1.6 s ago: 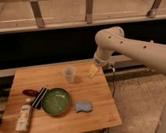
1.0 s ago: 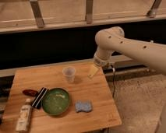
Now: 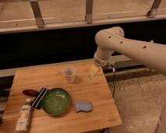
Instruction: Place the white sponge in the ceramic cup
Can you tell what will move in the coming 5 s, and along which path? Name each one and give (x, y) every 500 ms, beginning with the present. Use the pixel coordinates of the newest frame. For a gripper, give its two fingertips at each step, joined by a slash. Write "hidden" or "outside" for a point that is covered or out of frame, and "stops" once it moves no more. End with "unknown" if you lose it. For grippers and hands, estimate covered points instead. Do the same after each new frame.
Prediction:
robot's right gripper: (91, 78)/(101, 66) (91, 78)/(101, 66) (89, 78)/(96, 64) (74, 83)/(76, 65) (74, 85)/(76, 67) (71, 99)/(73, 82) (70, 105)/(72, 87) (76, 110)/(79, 93) (82, 116)/(85, 100) (79, 116)/(82, 100) (77, 116)/(79, 101)

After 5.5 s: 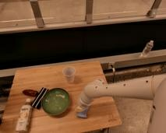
blue sponge: (83, 109) (83, 109) (83, 109) (83, 109) (83, 109) (83, 109) (83, 110) (82, 111) (81, 115) (80, 117) (79, 117)
robot's right gripper: (75, 111)/(76, 105) (75, 110)/(75, 108) (77, 107)/(78, 106) (82, 111)/(84, 102) (83, 116)/(87, 99) (83, 115)/(87, 99) (80, 114)/(84, 98) (78, 115)/(82, 101) (77, 112)/(78, 108) (77, 111)/(77, 110) (77, 108)/(77, 107)

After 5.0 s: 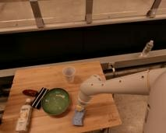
blue sponge: (79, 117) (82, 110) (85, 99) (86, 89) (86, 88) (84, 83) (80, 74) (76, 68) (70, 67) (68, 67) (69, 66)
robot's right gripper: (77, 108)/(77, 107) (78, 105)/(78, 104) (85, 91)/(85, 90) (86, 82)/(87, 80) (86, 82)/(86, 80) (83, 76)/(83, 75) (77, 66)/(77, 65) (75, 61)/(75, 60) (69, 61)/(69, 60) (66, 60)/(66, 59) (69, 59)/(69, 57)

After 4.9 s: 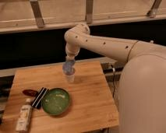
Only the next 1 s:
robot's right gripper: (68, 59)/(68, 58) (72, 59)/(72, 57) (72, 63)/(71, 53)

